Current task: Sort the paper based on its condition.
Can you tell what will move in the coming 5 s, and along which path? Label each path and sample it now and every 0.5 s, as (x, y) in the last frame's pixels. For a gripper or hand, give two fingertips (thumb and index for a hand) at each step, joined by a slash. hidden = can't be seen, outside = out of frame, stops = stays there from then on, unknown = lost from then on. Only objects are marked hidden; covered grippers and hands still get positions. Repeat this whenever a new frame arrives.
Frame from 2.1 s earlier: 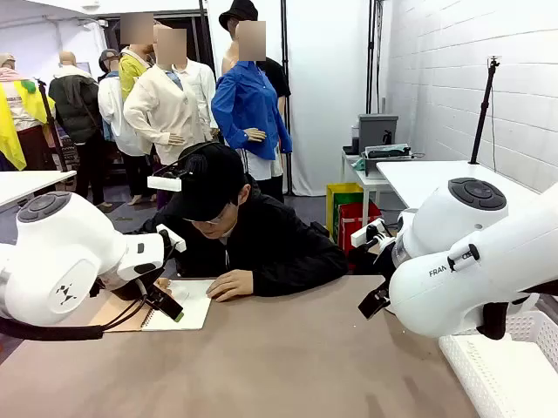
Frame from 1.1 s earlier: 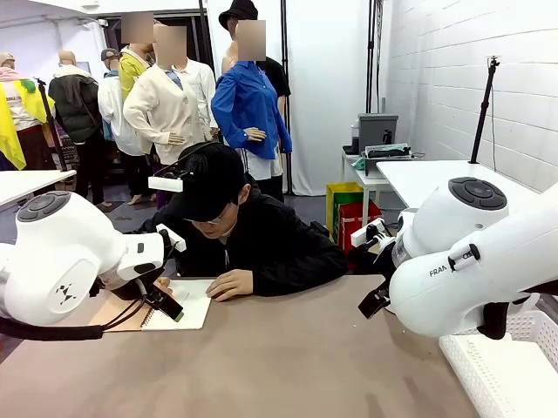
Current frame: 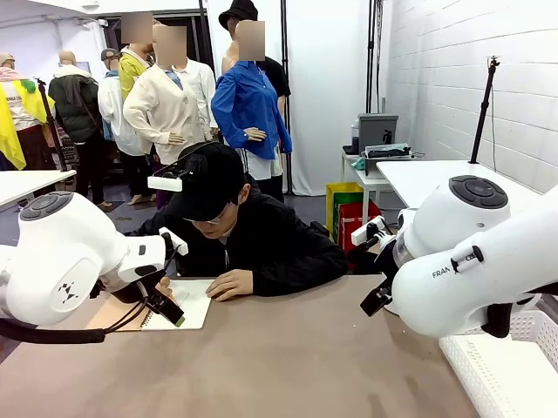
orange pencil: (162, 280) (163, 281) (163, 281) (163, 281) (162, 281) (162, 281) (162, 281) (162, 281) (157, 283) (144, 288) (131, 293)
hand on the left: (169, 285)/(172, 293) (170, 284)/(172, 293) (170, 284)/(172, 293) (171, 284)/(173, 293) (171, 284)/(173, 293) (171, 284)/(173, 293) (171, 284)/(173, 293) (171, 284)/(172, 293) (165, 287)/(165, 296) (151, 295)/(148, 305) (137, 302)/(132, 313)
hand on the right: (215, 282)/(207, 293) (215, 282)/(207, 293) (215, 282)/(207, 293) (215, 282)/(207, 293) (215, 282)/(207, 293) (215, 282)/(207, 293) (215, 282)/(207, 293) (215, 282)/(207, 293) (212, 284)/(204, 297) (204, 290)/(196, 307) (195, 295)/(188, 318)
robot's left gripper: (184, 325)/(158, 307) (175, 321)/(152, 304) (176, 323)/(153, 306) (173, 321)/(151, 305) (158, 313)/(140, 299) (136, 290)/(123, 279) (110, 240)/(93, 227) (103, 225)/(85, 210) (104, 228)/(86, 213) (82, 209)/(63, 192) (79, 177)/(62, 167)
robot's right gripper: (397, 292)/(368, 313) (405, 270)/(379, 297) (406, 270)/(380, 297) (395, 276)/(369, 302) (356, 272)/(331, 293) (363, 232)/(340, 250) (367, 209)/(345, 228) (367, 197)/(346, 217) (368, 199)/(346, 219) (357, 182)/(336, 197) (344, 154)/(320, 170)

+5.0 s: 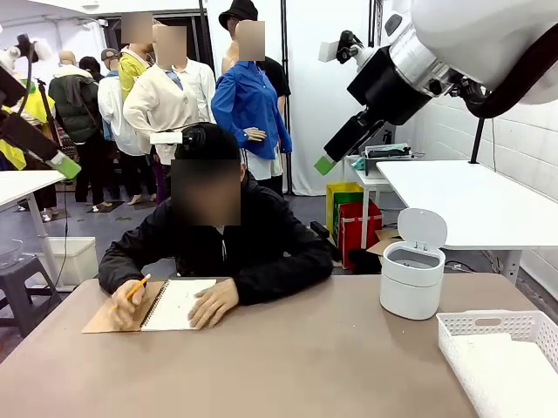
first white paper sheet: (181, 304) (181, 304) (182, 302) (184, 299) (182, 297) (183, 295) (182, 290) (198, 282) (209, 281) (203, 279) (193, 276)
orange pencil: (131, 293) (131, 302) (132, 302) (134, 304) (135, 303) (134, 304) (135, 303) (135, 303) (135, 303) (138, 304) (143, 306)
hand on the left: (137, 302)/(132, 313) (137, 312)/(137, 323) (138, 312)/(138, 323) (141, 314)/(141, 325) (141, 314)/(141, 325) (139, 313)/(142, 325) (140, 313)/(143, 323) (141, 313)/(143, 323) (142, 312)/(142, 323) (151, 303)/(151, 312) (165, 287)/(168, 296)
hand on the right: (195, 295)/(188, 318) (169, 313)/(164, 330) (173, 309)/(168, 319) (180, 307)/(186, 313) (189, 292)/(191, 309) (203, 285)/(201, 295) (198, 281)/(191, 293) (220, 277)/(208, 290) (231, 277)/(217, 290) (227, 276)/(213, 283) (220, 274)/(207, 269)
robot's left gripper: (79, 177)/(62, 167) (99, 176)/(82, 167) (99, 175)/(82, 165) (99, 176)/(81, 167) (93, 182)/(73, 175) stops

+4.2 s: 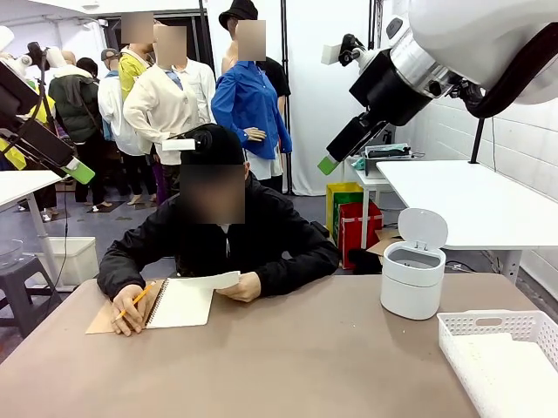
first white paper sheet: (208, 281) (199, 278) (190, 274) (180, 271) (191, 268) (203, 266) (236, 271) (313, 287) (337, 310) (341, 320) (341, 320)
orange pencil: (134, 303) (140, 305) (145, 307) (151, 309) stops
hand on the left: (142, 312)/(141, 322) (156, 296)/(158, 306) (171, 281)/(174, 289) (185, 266)/(191, 273) (188, 259)/(200, 270) (186, 254)/(205, 272) (161, 255)/(192, 285) (139, 260)/(169, 277) (132, 261)/(161, 276) (132, 258)/(156, 271) (145, 293)/(139, 304)
hand on the right: (230, 278)/(216, 291) (224, 275)/(210, 277) (218, 273)/(205, 264) (212, 270)/(199, 250) (202, 262)/(191, 252) (196, 255)/(188, 256) (223, 258)/(223, 268) (299, 281)/(305, 286) (319, 293)/(337, 299) (284, 269)/(287, 277) (238, 276)/(235, 286)

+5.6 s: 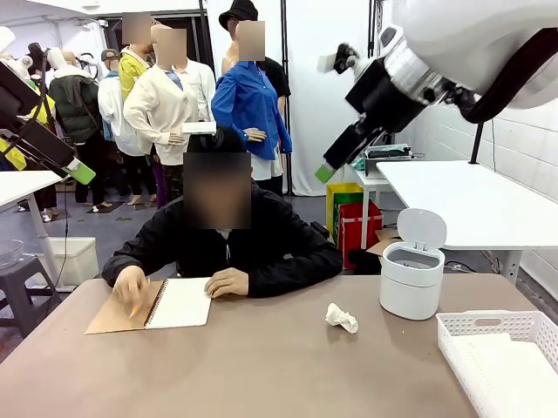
first white paper sheet: (341, 320) (342, 319) (342, 319) (342, 319) (342, 319) (342, 319) (342, 319) (341, 320) (340, 322) (338, 301) (359, 262)
orange pencil: (139, 300) (174, 286) (178, 282) (179, 282) (180, 281) (176, 280) (177, 279) (175, 278) (169, 276) (166, 281) (163, 281)
hand on the left: (144, 292)/(138, 304) (173, 279)/(185, 291) (184, 283)/(187, 292) (185, 283)/(188, 292) (186, 282)/(190, 290) (182, 281)/(181, 291) (183, 280)/(183, 291) (181, 279)/(183, 289) (174, 278)/(179, 286) (170, 281)/(177, 290) (167, 281)/(173, 291)
robot's right gripper: (343, 166)/(319, 181) (338, 238)/(316, 254) (349, 261)/(333, 279) (349, 259)/(333, 278) (352, 292)/(337, 315) (349, 302)/(336, 327) (345, 313)/(331, 337) (345, 317)/(333, 339) (339, 323)/(334, 332) (334, 309)/(334, 310) (355, 266)/(354, 267)

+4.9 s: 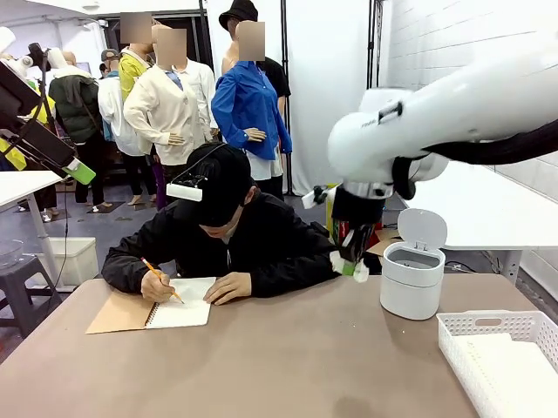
first white paper sheet: (350, 266) (394, 246) (406, 245) (412, 245) hidden hidden hidden hidden hidden hidden hidden
orange pencil: (163, 281) (160, 279) (161, 280) (163, 281) (168, 282) (173, 282) (175, 278) (176, 274) (170, 275) (164, 276) (156, 277)
hand on the left: (167, 281)/(173, 291) (166, 279)/(169, 289) (166, 280)/(169, 290) (169, 281)/(171, 291) (174, 281)/(177, 290) (179, 281)/(183, 289) (184, 278)/(186, 286) (185, 275)/(187, 282) (178, 276)/(180, 283) (170, 277)/(173, 285) (162, 278)/(165, 287)
robot's right gripper: (347, 275)/(347, 276) (393, 252)/(392, 253) (411, 251)/(411, 252) (411, 248)/(410, 250) (414, 241)/(406, 255) (416, 234)/(402, 257) (406, 238)/(391, 260) (407, 239)/(392, 261) (407, 239)/(392, 261) (392, 241)/(378, 263) (348, 242)/(337, 263)

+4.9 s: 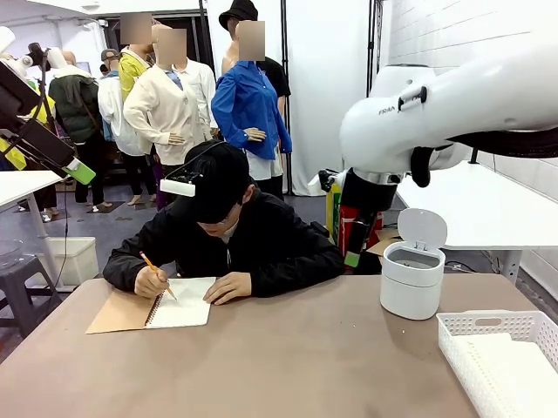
second white paper sheet: (185, 301) (185, 301) (185, 301) (184, 300) (184, 300) (184, 296) (181, 290) (181, 283) (183, 277) (190, 271) (198, 266)
orange pencil: (159, 277) (147, 277) (135, 278) (133, 290) (133, 302) (133, 304) (133, 305) (133, 304) (134, 302) (136, 292) (139, 283)
hand on the left: (164, 278)/(167, 286) (153, 280)/(156, 289) (142, 283)/(144, 291) (141, 293)/(142, 303) (143, 303)/(142, 314) (145, 306)/(144, 316) (145, 307)/(142, 317) (144, 306)/(143, 317) (144, 303)/(144, 314) (146, 292)/(147, 301) (148, 281)/(150, 288)
hand on the right: (213, 285)/(204, 299) (209, 289)/(203, 300) (206, 293)/(202, 302) (188, 299)/(183, 309) (176, 305)/(167, 317) (186, 295)/(183, 310) (199, 285)/(189, 299) (205, 278)/(194, 290) (209, 273)/(199, 283) (217, 271)/(207, 281) (225, 270)/(215, 279)
robot's right gripper: (358, 243)/(347, 265) (318, 218)/(303, 235) (310, 181)/(289, 193) (322, 164)/(300, 172) (325, 148)/(303, 156) stops

